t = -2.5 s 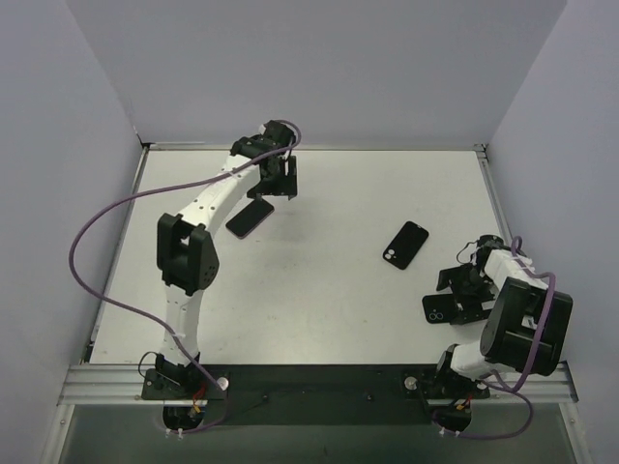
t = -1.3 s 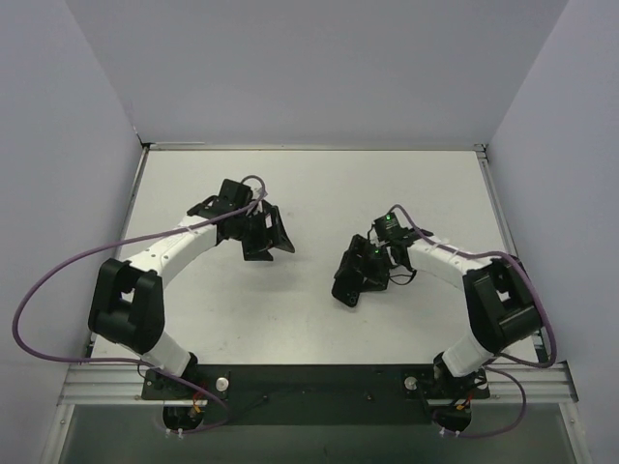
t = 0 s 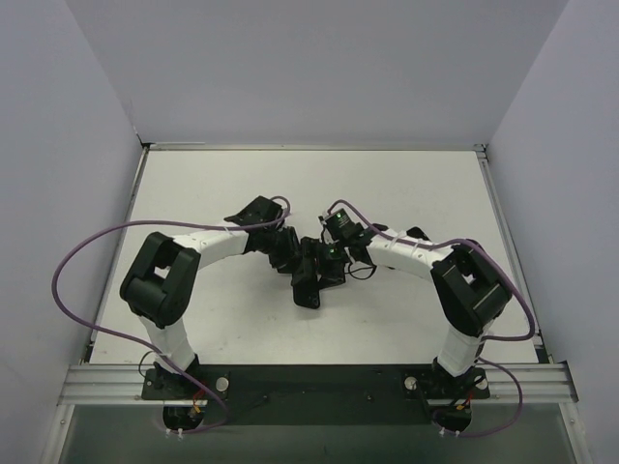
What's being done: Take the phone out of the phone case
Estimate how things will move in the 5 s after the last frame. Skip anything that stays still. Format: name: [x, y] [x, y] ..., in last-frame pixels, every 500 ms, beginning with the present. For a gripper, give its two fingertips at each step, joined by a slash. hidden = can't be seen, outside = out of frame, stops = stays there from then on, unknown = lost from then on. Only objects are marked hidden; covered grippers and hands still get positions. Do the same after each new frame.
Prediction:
light blue phone: [306, 280] [301, 279] [290, 277] [286, 276] hidden hidden hidden [307, 246] [296, 238] [288, 234] [287, 232]
black phone case with two lens holes: [306, 280] [301, 279] [290, 277] [286, 276] hidden hidden hidden [307, 246] [296, 238] [288, 234] [287, 232]
robot's left gripper: [303, 272]/[311, 268] [293, 275]/[296, 272] [285, 274]/[289, 272] [284, 273]/[288, 271] [285, 272]/[289, 270] [283, 273]/[307, 257] [269, 234]/[288, 217] [283, 242]/[293, 225] [287, 240]/[293, 224] [291, 227]/[293, 219] [291, 221]/[292, 218]
robot's right gripper: [296, 284]/[314, 287] [298, 282]/[322, 280] [286, 290]/[308, 282] [288, 287]/[291, 286] [293, 287]/[299, 284] [306, 279]/[307, 279] [323, 259]/[325, 259] [307, 255]/[308, 255] [297, 243]/[298, 244] [287, 243]/[288, 244] [298, 241]/[301, 246]

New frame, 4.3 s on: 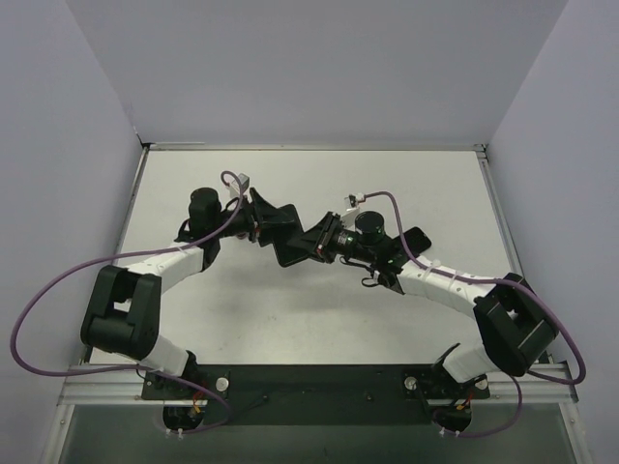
light blue phone: [288, 235] [287, 232] [287, 231] [286, 227] [280, 208] [274, 189] [269, 179] [267, 175] [265, 174] [269, 194] [279, 218]
black phone case with two lens holes: [288, 235] [287, 232] [287, 231] [286, 227] [280, 208] [274, 189] [269, 179] [267, 175] [265, 174] [269, 194] [279, 218]
robot's left gripper: [291, 232]/[294, 218] [292, 221]/[292, 218] [291, 221]/[292, 217] [291, 219]/[292, 216] [288, 202]/[288, 199] [280, 175]/[279, 172] [276, 164]/[274, 161] [274, 160]/[272, 157] [272, 155]/[269, 152] [272, 169]/[270, 167] [293, 208]/[293, 205]
robot's right gripper: [289, 243]/[290, 244] [289, 240]/[291, 245] [302, 241]/[303, 244] [305, 245]/[305, 246] [300, 227]/[300, 228] [295, 203]/[294, 205] [289, 196]/[288, 198] [288, 194]/[286, 195] [287, 191]/[286, 192] [317, 205]/[315, 213] [312, 168]/[315, 177]

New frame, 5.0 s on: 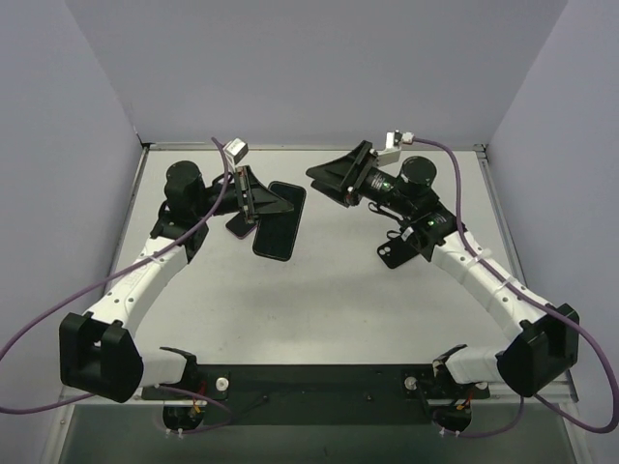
light blue phone: [280, 220] [278, 214] [275, 208] [273, 199] [271, 189] [269, 181] [269, 181] [261, 187] [257, 196] [262, 213] [301, 264]
black phone case with two lens holes: [280, 220] [278, 214] [275, 208] [273, 199] [271, 189] [269, 181] [269, 181] [261, 187] [257, 196] [263, 213] [302, 264]
robot's left gripper: [294, 208]/[294, 206] [294, 207]/[294, 205] [292, 200]/[292, 198] [285, 181]/[284, 179] [284, 170]/[281, 169] [283, 164]/[280, 162] [283, 164]/[281, 162] [277, 171]/[275, 168] [271, 184]/[270, 182] [277, 198]/[275, 195] [294, 197]/[293, 183]
robot's right gripper: [309, 172]/[313, 180] [302, 187]/[304, 192] [297, 181]/[296, 182] [286, 160]/[285, 161] [288, 150]/[286, 151] [286, 144]/[286, 145] [289, 152]/[289, 153] [281, 160]/[284, 163] [273, 179]/[276, 181] [282, 191]/[282, 191] [320, 256]/[320, 257]

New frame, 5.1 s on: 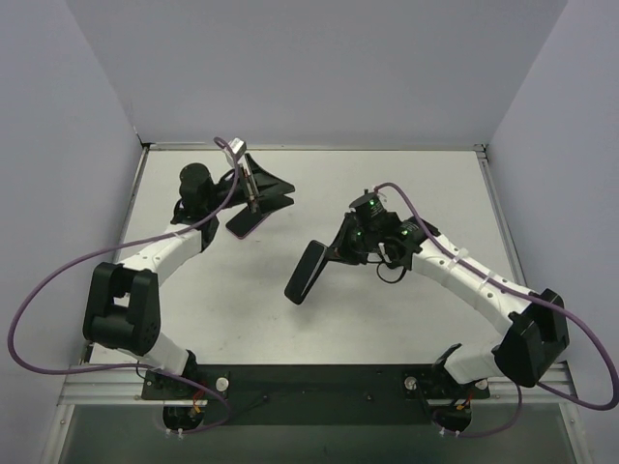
light blue phone: [307, 272] [323, 272] [320, 276] [317, 281] [310, 282] [301, 282] [294, 283] [303, 286] [303, 286] [301, 287] [298, 288]
black phone case with two lens holes: [308, 272] [325, 272] [322, 276] [319, 281] [311, 282] [303, 282] [297, 283] [306, 285] [306, 286] [304, 287] [301, 288]
robot's left gripper: [293, 200]/[294, 186] [287, 221]/[294, 204] [278, 241]/[292, 223] [285, 284]/[305, 268] [288, 284]/[309, 270] [282, 281]/[290, 278] [288, 281]/[288, 281] [297, 284]/[297, 284] stops
robot's right gripper: [326, 255]/[327, 256] [338, 252]/[339, 252] [329, 255]/[330, 255] [325, 259]/[326, 259] [321, 262]/[322, 262] [312, 263]/[313, 263] [303, 261]/[304, 261] [311, 264]/[312, 264] [314, 265]/[315, 265] [306, 264]/[307, 264] [300, 267]/[301, 267]

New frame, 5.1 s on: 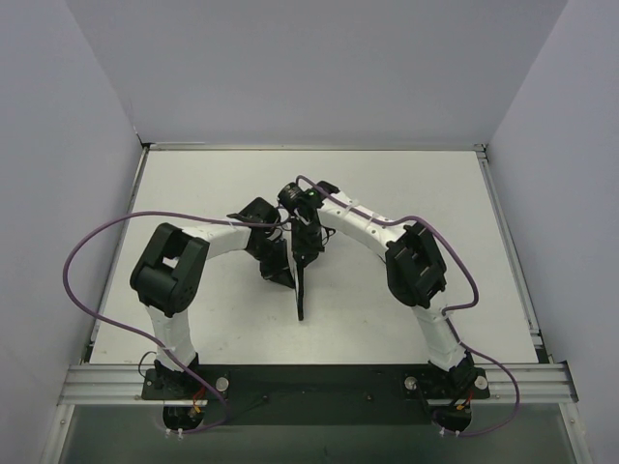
robot's left gripper: [293, 286]/[293, 286] [291, 286]/[291, 286] [288, 284]/[288, 284] [271, 284]/[271, 284] [274, 281]/[278, 277] [275, 279]/[281, 273] [275, 276]/[284, 264] [274, 287]/[279, 283] [277, 326]/[277, 326] [293, 331]/[293, 331] [297, 328]/[297, 328]
robot's right gripper: [299, 267]/[300, 267] [296, 271]/[298, 271] [297, 280]/[299, 280] [297, 280]/[298, 280] [296, 281]/[300, 281] [296, 282]/[297, 282] [294, 280]/[296, 280] [297, 277]/[299, 277] [302, 270]/[303, 270] stops

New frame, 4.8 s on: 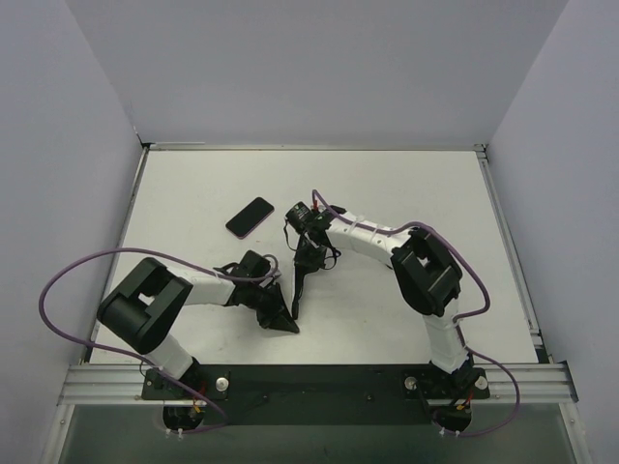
light blue phone: [297, 291] [296, 292] [295, 294] [298, 297] [315, 272] [312, 266] [311, 264] [310, 262] [307, 258] [299, 250] [290, 257]
black phone case with two lens holes: [299, 291] [298, 292] [298, 294] [302, 297] [318, 271] [316, 265] [315, 261] [316, 259] [325, 245] [344, 209] [374, 188]
robot's left gripper: [298, 330]/[298, 330] [294, 325]/[294, 325] [291, 300]/[291, 300] [273, 250]/[281, 240] [270, 254]/[284, 236] [279, 254]/[292, 233] [292, 256]/[299, 245] [296, 254]/[297, 253] [292, 249]/[292, 248] [282, 236]/[283, 235] [275, 252]/[276, 250]
robot's right gripper: [302, 272]/[303, 272] [300, 272]/[302, 273] [298, 274]/[299, 274] [301, 275]/[302, 275] [307, 245]/[308, 245] [300, 236]/[301, 236] [300, 238]/[301, 237] [302, 237]/[303, 237] [314, 220]/[315, 219] [345, 179]/[346, 179] [380, 178]/[380, 178]

